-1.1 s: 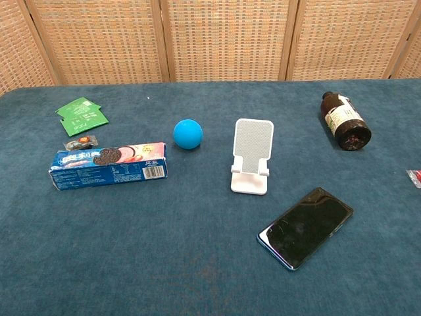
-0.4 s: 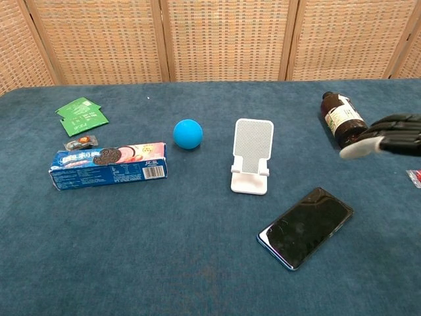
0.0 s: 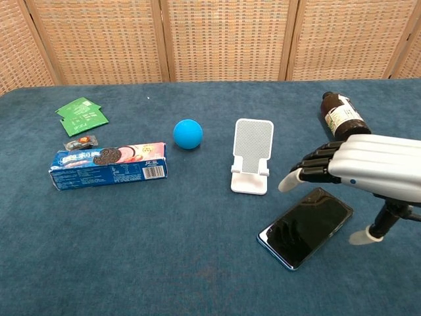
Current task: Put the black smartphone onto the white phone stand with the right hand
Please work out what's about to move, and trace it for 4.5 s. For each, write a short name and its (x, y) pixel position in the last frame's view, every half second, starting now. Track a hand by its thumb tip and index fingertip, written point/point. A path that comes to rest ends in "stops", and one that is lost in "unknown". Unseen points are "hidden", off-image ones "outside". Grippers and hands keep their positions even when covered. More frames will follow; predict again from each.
black smartphone: (305, 227) (305, 227) (309, 230) (325, 183) (312, 115) (287, 101) (268, 116) (264, 126) stops
right robot hand: (351, 240)/(280, 188) (337, 250)/(268, 209) (328, 255)/(271, 223) (341, 213)/(287, 179) (330, 143)/(272, 118) (305, 128)/(248, 114) (284, 144)/(234, 140) (283, 155)/(223, 154) (290, 125)/(221, 115) (395, 94)/(340, 61)

